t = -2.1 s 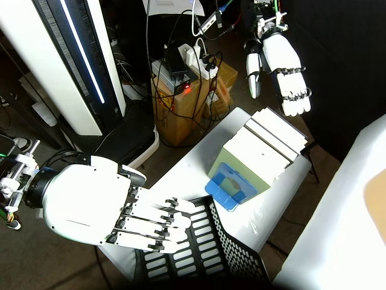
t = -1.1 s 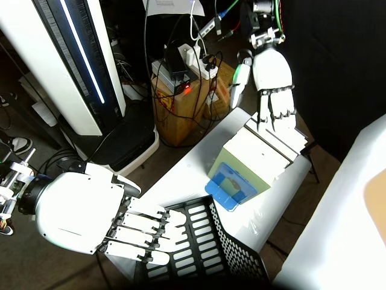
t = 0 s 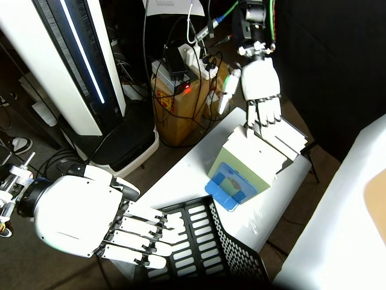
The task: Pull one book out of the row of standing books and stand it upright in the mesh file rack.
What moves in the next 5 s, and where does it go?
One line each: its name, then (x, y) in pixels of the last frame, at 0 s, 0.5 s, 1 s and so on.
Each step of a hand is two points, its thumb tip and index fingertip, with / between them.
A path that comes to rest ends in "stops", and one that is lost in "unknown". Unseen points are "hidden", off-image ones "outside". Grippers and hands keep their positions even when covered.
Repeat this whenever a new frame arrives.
olive-tan book: (253, 152) (243, 146) (237, 142) (235, 141) (233, 140) stops
left robot hand: (138, 193)/(183, 223) (138, 195)/(183, 223) (137, 196)/(182, 225) (136, 196)/(181, 225) (136, 196)/(180, 225) (135, 197)/(179, 226) (144, 166)/(192, 185) (160, 130)/(208, 138) (177, 124)/(225, 118) (179, 134)/(243, 108) (194, 119)/(243, 90)
right robot hand: (221, 112)/(250, 135) (206, 98)/(234, 126) (193, 88)/(218, 117) (187, 84)/(210, 114) (182, 81)/(203, 111) (178, 78)/(197, 109) (205, 75)/(232, 99) (239, 72)/(275, 88) (257, 72)/(297, 84) (262, 72)/(302, 83) (266, 69)/(303, 79)

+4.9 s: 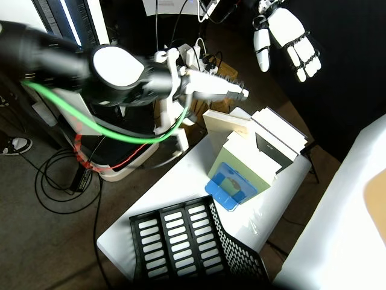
left robot hand: (192, 121)/(242, 92) (205, 111)/(244, 83) (205, 109)/(240, 79) (204, 122)/(238, 94) (204, 132)/(237, 107) (204, 135)/(240, 113) (205, 138)/(242, 119) (206, 139)/(244, 122) (210, 139)/(247, 121) stops
right robot hand: (265, 70)/(302, 80) (270, 65)/(307, 71) (276, 59)/(313, 65) (276, 57)/(313, 62) (276, 58)/(313, 64) (276, 64)/(314, 71) (276, 69)/(315, 78) (276, 72)/(316, 83) (276, 73)/(316, 83) (275, 74)/(314, 85) (273, 76)/(312, 87)

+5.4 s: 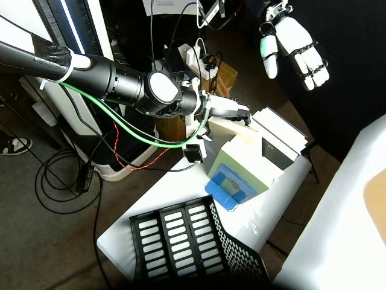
left robot hand: (211, 139)/(248, 122) (209, 141)/(246, 124) (206, 142)/(244, 126) (205, 143)/(243, 127) (204, 143)/(243, 126) (204, 142)/(241, 125) (203, 142)/(240, 124) (203, 140)/(239, 122) (204, 139)/(241, 121) (207, 141)/(244, 124) (207, 142)/(245, 124)
right robot hand: (272, 77)/(310, 89) (273, 78)/(316, 90) (274, 78)/(322, 91) (274, 79)/(323, 92) (275, 77)/(321, 90) (276, 73)/(320, 84) (277, 69)/(319, 78) (278, 67)/(320, 75) (278, 72)/(320, 82) (275, 81)/(318, 95) (276, 82)/(322, 95)

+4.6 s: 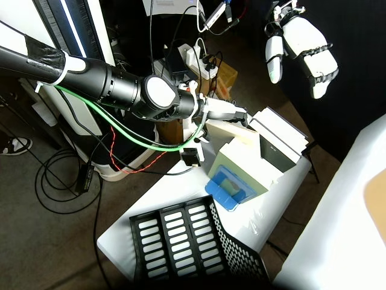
olive-tan book: (233, 144) (233, 144) (231, 144) (228, 144) (226, 143) (224, 145) (223, 144) (231, 140) (235, 135) (231, 129) (228, 134)
left robot hand: (207, 142)/(245, 124) (207, 142)/(245, 124) (206, 142)/(240, 125) (205, 141)/(236, 126) (204, 141)/(232, 127) (206, 146)/(229, 129) (203, 144)/(226, 129) (205, 137)/(231, 121) (206, 135)/(235, 115) (203, 129)/(231, 109) (201, 129)/(232, 111)
right robot hand: (274, 82)/(317, 97) (276, 82)/(323, 94) (275, 80)/(322, 92) (275, 78)/(321, 90) (274, 76)/(320, 88) (276, 75)/(321, 85) (276, 75)/(321, 85) (275, 75)/(320, 85) (274, 74)/(317, 86) stops

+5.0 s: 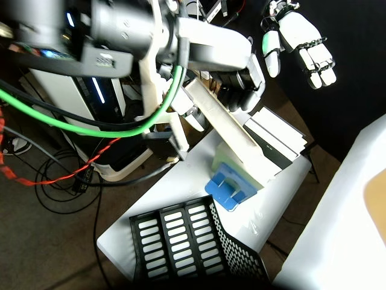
olive-tan book: (228, 134) (209, 163) (196, 196) (198, 225) (222, 234) (225, 243) (222, 254) (220, 260) (219, 256) stops
left robot hand: (201, 129)/(232, 111) (187, 154)/(217, 139) (183, 185)/(210, 179) (192, 217)/(223, 213) (214, 219)/(242, 215) (217, 236)/(245, 234) (213, 258)/(243, 258) (210, 269)/(254, 269) (207, 264)/(282, 260) (195, 267)/(284, 261) (186, 247)/(272, 242)
right robot hand: (273, 76)/(316, 88) (272, 76)/(316, 88) (271, 77)/(315, 88) (271, 76)/(313, 88) (270, 76)/(312, 88) (268, 78)/(309, 90) (264, 80)/(306, 93) (262, 81)/(303, 95) stops

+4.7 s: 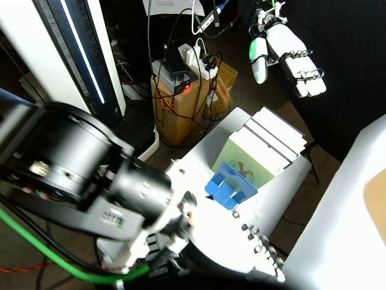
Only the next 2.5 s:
left robot hand: (188, 271)/(279, 263) (185, 231)/(268, 228) (182, 191)/(257, 193) (177, 170)/(245, 171) (171, 161)/(233, 156) (165, 152)/(221, 141)
right robot hand: (260, 82)/(302, 96) (262, 79)/(303, 91) (263, 76)/(304, 87) (261, 75)/(302, 85) (256, 74)/(297, 85) (251, 73)/(293, 85)

